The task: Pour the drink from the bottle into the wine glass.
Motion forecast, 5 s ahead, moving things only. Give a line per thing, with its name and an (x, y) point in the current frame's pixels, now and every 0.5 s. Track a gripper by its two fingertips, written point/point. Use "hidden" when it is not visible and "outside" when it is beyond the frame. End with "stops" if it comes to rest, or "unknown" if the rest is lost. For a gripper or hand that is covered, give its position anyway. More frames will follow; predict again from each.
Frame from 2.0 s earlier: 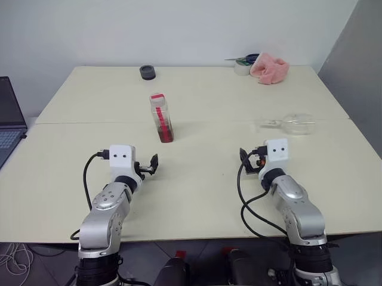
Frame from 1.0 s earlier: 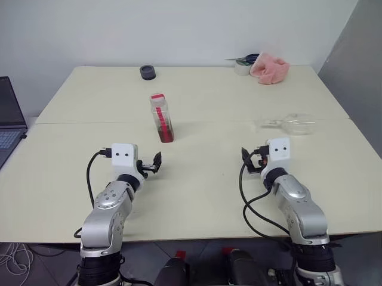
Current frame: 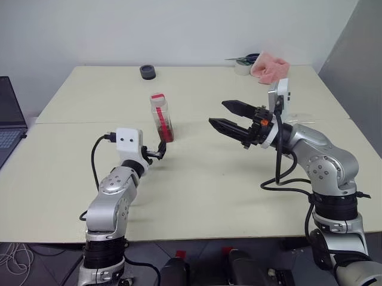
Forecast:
clear drink bottle with red tape: (162, 120) (162, 120) (162, 120) (162, 120) (162, 120) (162, 120) (161, 122) (195, 135) (198, 136) stops
white bottle cap with red tape: (158, 99) (158, 99) (158, 99) (158, 99) (157, 99) (156, 99) (155, 101) (195, 113) (199, 114) stops
left gripper: (165, 139)/(133, 136) (174, 124)/(142, 121) (175, 111)/(145, 109) (175, 103)/(146, 102) (172, 104)/(147, 103) (169, 105)/(148, 104) (167, 108)/(149, 107) (210, 126)/(196, 118) (213, 130)/(199, 121) stops
right gripper: (209, 120)/(221, 102) (211, 118)/(226, 102) (211, 117)/(226, 101) (212, 116)/(227, 99) (212, 115)/(228, 99) (213, 114)/(229, 98) (214, 114)/(231, 98) (190, 107)/(210, 94) (186, 114)/(205, 99) (196, 108)/(199, 105) (187, 114)/(198, 104)

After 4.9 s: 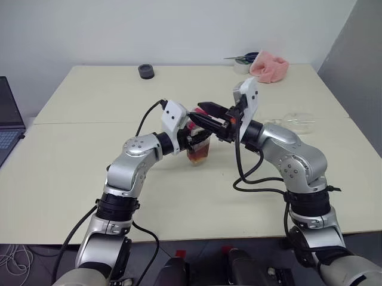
clear drink bottle with red tape: (198, 138) (199, 139) (202, 138) (202, 138) (201, 140) (200, 145) (198, 153) (198, 145) (201, 143) stops
white bottle cap with red tape: (199, 116) (200, 117) (203, 116) (203, 116) (202, 116) (199, 117) (198, 125) (198, 119) (202, 117) stops
left gripper: (213, 130)/(199, 122) (214, 132)/(200, 123) (215, 132)/(202, 123) (215, 132)/(202, 123) (216, 135)/(204, 124) (220, 141)/(209, 126) (220, 151)/(211, 134) (217, 140)/(206, 127) (220, 138)/(208, 125) stops
right gripper: (187, 114)/(198, 104) (187, 116)/(200, 104) (191, 119)/(201, 107) (191, 116)/(201, 106) (189, 117)/(197, 105) (186, 118)/(189, 105) (193, 122)/(194, 103) (190, 118)/(202, 95) (181, 111)/(198, 88) (181, 119)/(197, 95) (185, 120)/(198, 101)

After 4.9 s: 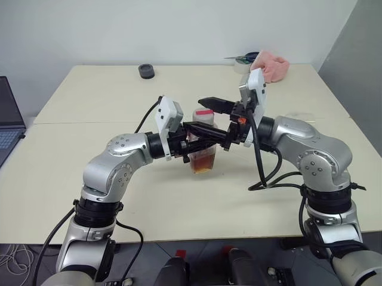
clear drink bottle with red tape: (202, 143) (202, 144) (202, 143) (202, 142) (202, 143) (200, 146) (198, 147) (199, 143) (201, 139) (197, 142) (192, 145)
white bottle cap with red tape: (204, 118) (204, 119) (203, 118) (204, 117) (204, 118) (201, 119) (199, 120) (200, 116) (200, 112) (196, 114) (191, 117)
left gripper: (221, 138)/(208, 126) (222, 139)/(209, 126) (221, 138)/(209, 126) (221, 137)/(209, 125) (221, 139)/(209, 126) (221, 144)/(210, 129) (220, 147)/(212, 130) (219, 142)/(210, 126) (218, 137)/(208, 123) (217, 140)/(206, 125) (214, 144)/(204, 127)
right gripper: (182, 124)/(198, 101) (196, 102)/(198, 99) (188, 112)/(198, 98) (188, 117)/(201, 101) (190, 121)/(202, 106) (190, 126)/(192, 108) (195, 128)/(192, 102) (190, 124)/(195, 100) (185, 120)/(199, 98) (186, 121)/(193, 101) (186, 122)/(184, 105)

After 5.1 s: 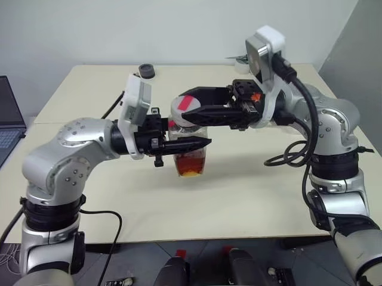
clear drink bottle with red tape: (188, 139) (191, 141) (194, 135) (196, 134) (197, 134) (197, 134) (196, 133) (197, 133) (198, 134) (198, 131) (198, 135)
white bottle cap with red tape: (186, 110) (190, 114) (193, 107) (195, 107) (196, 107) (195, 106) (195, 106) (196, 105) (197, 104) (197, 97) (223, 74)
left gripper: (212, 141)/(202, 122) (213, 140)/(202, 124) (214, 132)/(202, 118) (217, 131)/(204, 117) (217, 131)/(205, 117) (217, 130)/(204, 117) (217, 129)/(204, 116) (218, 129)/(205, 116) (219, 130)/(206, 116) (219, 126)/(206, 113) (218, 131)/(205, 118)
right gripper: (181, 116)/(179, 97) (204, 125)/(207, 102) (188, 123)/(202, 97) (182, 115)/(195, 90) (191, 115)/(203, 91) (203, 117)/(214, 94) (212, 122)/(221, 100) (191, 111)/(200, 88) (188, 108)/(197, 91) (187, 102)/(197, 86) (212, 79)/(222, 64)

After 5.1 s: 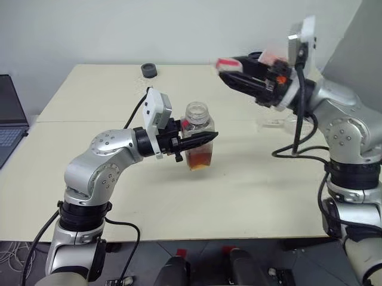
clear drink bottle with red tape: (198, 136) (205, 132) (204, 132) (167, 109) (141, 120) (134, 124) (133, 125) (132, 125) (130, 126) (128, 127) (127, 127)
white bottle cap with red tape: (229, 69) (280, 157) (281, 157) (283, 157) (284, 157) hidden hidden hidden hidden (279, 156) hidden
left gripper: (218, 133)/(205, 120) (227, 130)/(214, 117) (226, 129)/(213, 116) (181, 99)/(162, 93) (148, 106)/(128, 105) (142, 117)/(119, 116) (144, 128)/(116, 127) (146, 140)/(113, 138) (170, 148)/(141, 140) (199, 151)/(179, 133) (208, 152)/(189, 132)
right gripper: (218, 73)/(229, 58) (264, 155)/(281, 149) (267, 150)/(289, 146) (227, 129)/(241, 108) (209, 128)/(222, 104) (206, 131)/(219, 108) (205, 136)/(219, 114) (204, 141)/(219, 120) (233, 136)/(244, 131) (267, 123)/(272, 137) (270, 114)/(274, 133)

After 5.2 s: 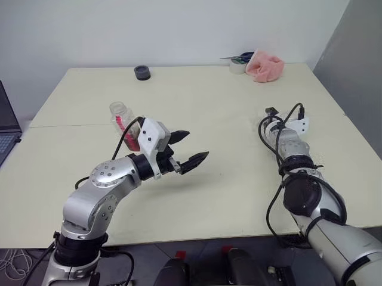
clear wine glass: (283, 122) (280, 121) (279, 118) (257, 102) (233, 106) (216, 120) (191, 122) (188, 122) (191, 122) stops
left gripper: (209, 152)/(190, 133) (209, 152)/(190, 133) (209, 152)/(190, 133) (202, 164)/(183, 146) (191, 176)/(170, 160) (181, 176)/(157, 162) (168, 174)/(141, 163) (168, 171)/(140, 160) (170, 169)/(143, 157) (161, 160)/(133, 152) (145, 149)/(116, 145)
right gripper: (268, 110)/(272, 130) (267, 111)/(269, 127) (265, 113)/(267, 122) (246, 113)/(251, 116) (227, 125)/(233, 123) (214, 133)/(221, 131) (192, 137)/(199, 134) (184, 140)/(196, 134) (181, 143)/(199, 133) (197, 151)/(215, 136) (223, 157)/(237, 138)

